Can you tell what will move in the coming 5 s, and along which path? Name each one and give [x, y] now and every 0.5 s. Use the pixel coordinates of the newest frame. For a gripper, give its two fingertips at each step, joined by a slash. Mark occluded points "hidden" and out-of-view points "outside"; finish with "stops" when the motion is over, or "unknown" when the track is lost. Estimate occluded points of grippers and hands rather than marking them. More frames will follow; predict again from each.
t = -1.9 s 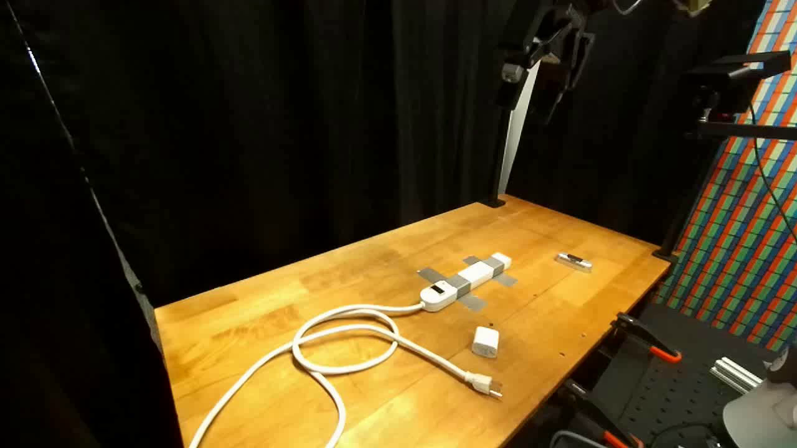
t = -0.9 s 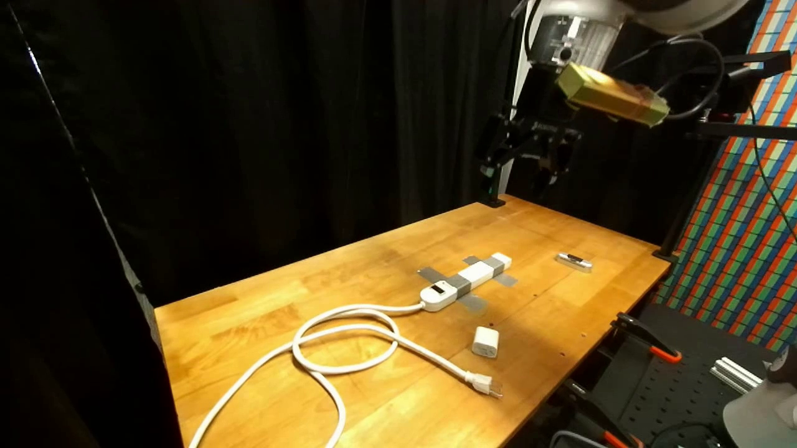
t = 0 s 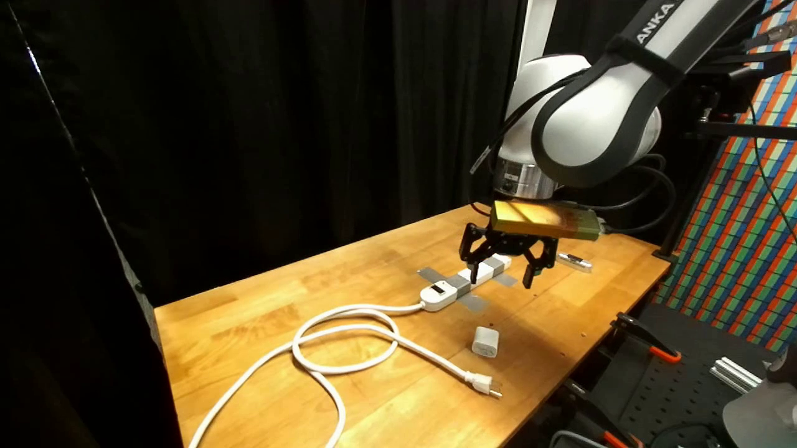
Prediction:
white charger: [486, 342] [486, 342] [488, 345] [488, 346] [490, 337] [480, 323] stops
gripper: [523, 285]/[474, 281] [529, 320]/[481, 316] [517, 349]/[469, 343] [504, 356]/[458, 351] [498, 348]/[473, 346] [490, 315]/[467, 314] [475, 259]/[452, 259] [495, 273]/[453, 272] [503, 309]/[461, 307] [491, 325]/[469, 325] [491, 323]/[469, 323]

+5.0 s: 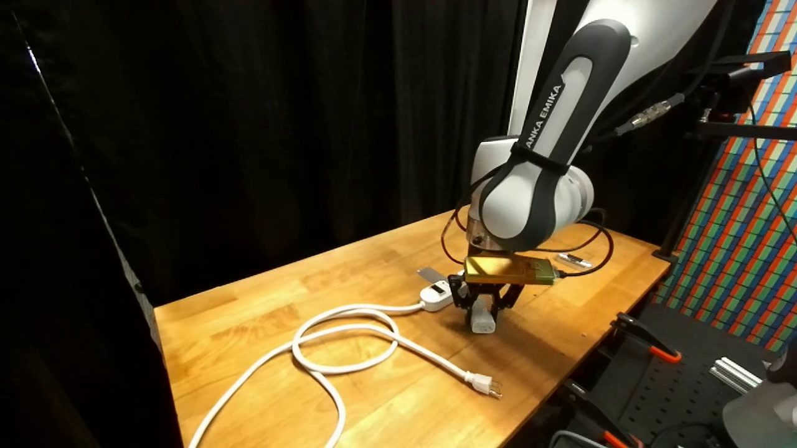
white charger: [482, 320] [461, 258] [444, 231] [437, 233] [439, 235] [436, 240] [434, 244] stops
gripper: [491, 323]/[469, 323] [470, 265]/[448, 265] [451, 233]/[433, 236] [440, 231]/[424, 233] [450, 241]/[431, 244] [441, 250]/[414, 257] [451, 224]/[424, 231] [475, 230]/[443, 231] [495, 230]/[459, 231] [476, 229]/[439, 234] [459, 226]/[423, 230]

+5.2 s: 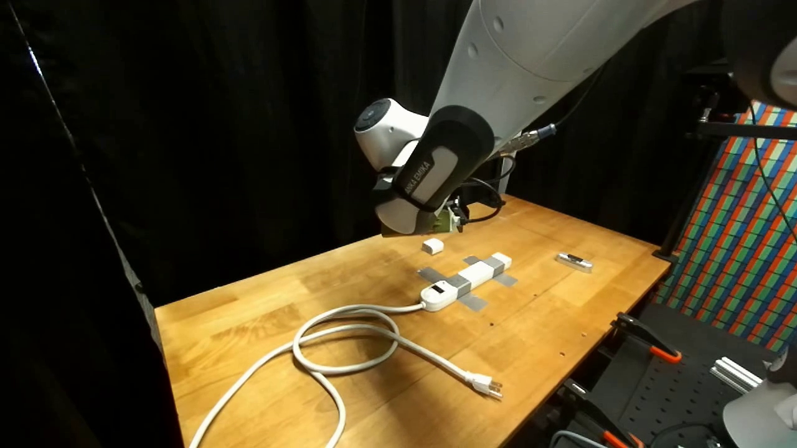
white charger: [432, 246] [432, 246] [432, 246] [432, 246] [430, 246] [426, 246] [429, 246] [442, 243] [456, 241] [466, 240] [470, 240]
gripper: [460, 227]/[424, 231] [452, 234]/[420, 231] [447, 237]/[420, 231] [439, 244]/[414, 236] [441, 249]/[417, 241] [435, 246]/[422, 242] [432, 243]/[419, 240] [435, 220]/[421, 216] [468, 240]/[453, 234] [464, 246]/[448, 237] [480, 247]/[461, 240]

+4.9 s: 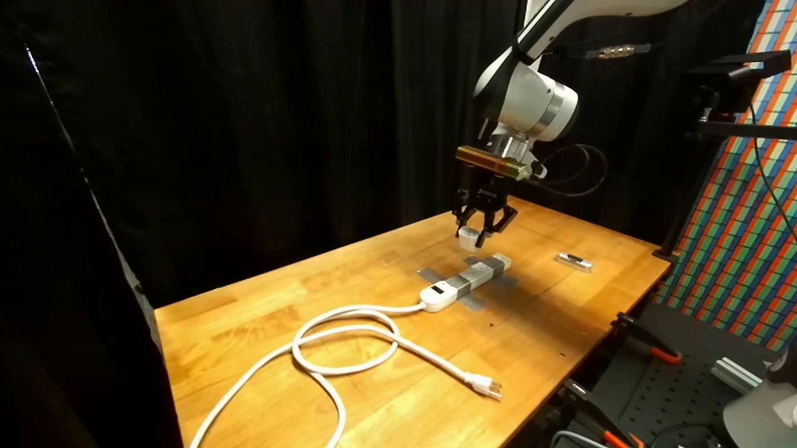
white charger: [470, 239] [470, 243] [460, 241] [460, 239] [469, 243] [473, 253] [474, 258] [473, 260] [472, 260] [474, 261] [478, 263]
gripper: [478, 247]/[460, 239] [481, 252]/[462, 245] [471, 249]/[453, 244] [466, 246]/[452, 241] [477, 249]/[463, 245] [481, 261]/[465, 255] [484, 267]/[467, 261] [482, 269]/[465, 261] [481, 269]/[464, 262] [482, 269]/[465, 261] [485, 277]/[468, 269]

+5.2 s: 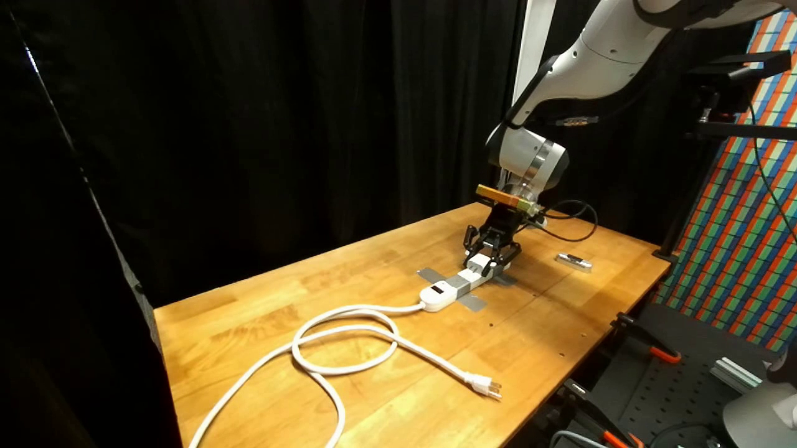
gripper: [485, 277]/[468, 269] [485, 277]/[468, 270] [497, 280]/[466, 270] [506, 265]/[470, 255] [498, 261]/[466, 248] [496, 268]/[466, 256] [490, 269]/[473, 262] [503, 269]/[468, 258] [496, 273]/[472, 265] [492, 273]/[475, 267] [483, 251]/[466, 245]

